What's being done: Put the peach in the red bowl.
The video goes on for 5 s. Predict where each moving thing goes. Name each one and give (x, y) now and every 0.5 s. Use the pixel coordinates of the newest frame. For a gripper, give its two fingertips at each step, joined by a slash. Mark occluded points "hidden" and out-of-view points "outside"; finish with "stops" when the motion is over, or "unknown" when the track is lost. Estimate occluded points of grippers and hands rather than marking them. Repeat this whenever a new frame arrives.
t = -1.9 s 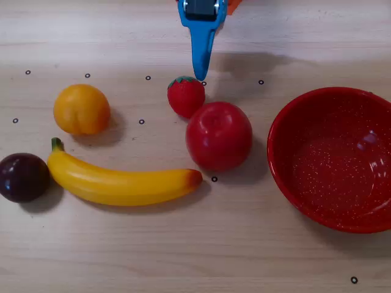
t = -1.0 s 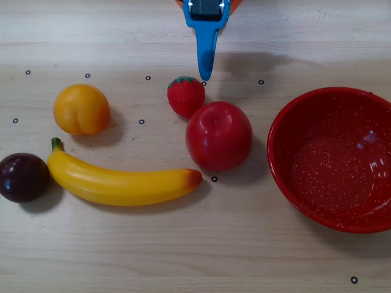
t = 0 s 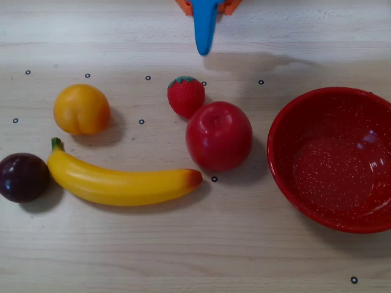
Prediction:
blue robot gripper: (203, 54)/(205, 52) (182, 10)/(184, 9) (102, 37)/(108, 34) (61, 102)/(81, 63) (53, 118)/(77, 58) (71, 128)/(87, 64) (73, 139)/(86, 72) (75, 146)/(86, 76) (80, 151)/(89, 79) (79, 155)/(88, 82) (81, 156)/(90, 82)

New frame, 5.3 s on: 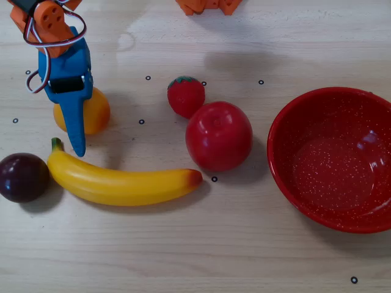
yellow-orange peach: (82, 109) (82, 109) (82, 106) (81, 109) (74, 87) (170, 63) (291, 41) (329, 108) (339, 148) (345, 170) (350, 170)
blue robot gripper: (81, 156)/(90, 82) (84, 154)/(90, 82) (87, 146)/(90, 82) (86, 143)/(88, 83) (73, 123)/(81, 62) (176, 97)/(164, 38) (309, 71)/(271, 14) (358, 141)/(306, 90) (377, 172)/(315, 126) (377, 175)/(312, 136) (315, 126)/(277, 101)

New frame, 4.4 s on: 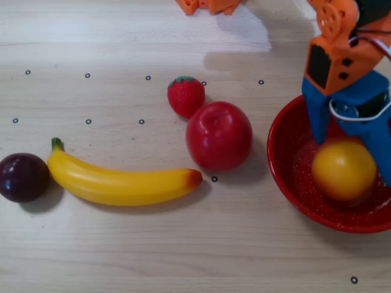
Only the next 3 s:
yellow-orange peach: (345, 170) (349, 170) (353, 170) (356, 168) (355, 163) (354, 159) (354, 156)
blue robot gripper: (390, 185)/(320, 143) (327, 135)/(284, 108) (265, 86)/(248, 72) (223, 59)/(223, 55) (213, 67)/(214, 63) (203, 75)/(204, 71) (197, 80)/(199, 76)

